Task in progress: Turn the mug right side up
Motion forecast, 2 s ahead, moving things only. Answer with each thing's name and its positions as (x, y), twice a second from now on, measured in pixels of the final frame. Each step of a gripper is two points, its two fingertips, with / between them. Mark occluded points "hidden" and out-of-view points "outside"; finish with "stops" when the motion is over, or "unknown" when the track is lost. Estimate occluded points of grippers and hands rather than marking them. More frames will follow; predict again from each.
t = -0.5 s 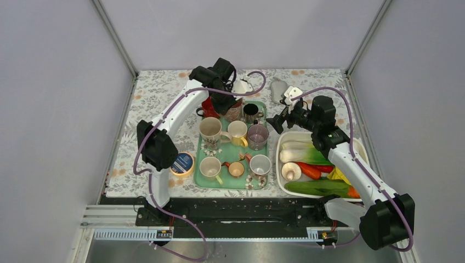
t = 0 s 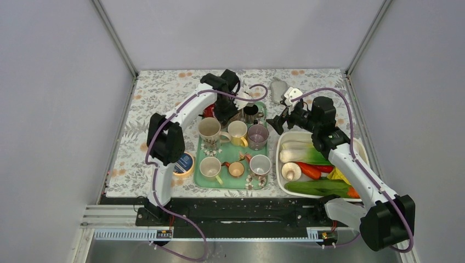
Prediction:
robot's left gripper: (224, 124)/(225, 125) (222, 128)/(223, 129) (221, 126)/(223, 130) (219, 112)/(225, 122) (181, 88)/(198, 99)
robot's right gripper: (267, 119)/(280, 102) (267, 120)/(280, 102) (267, 120)/(280, 102) (270, 116)/(286, 101) (306, 107)/(325, 110)

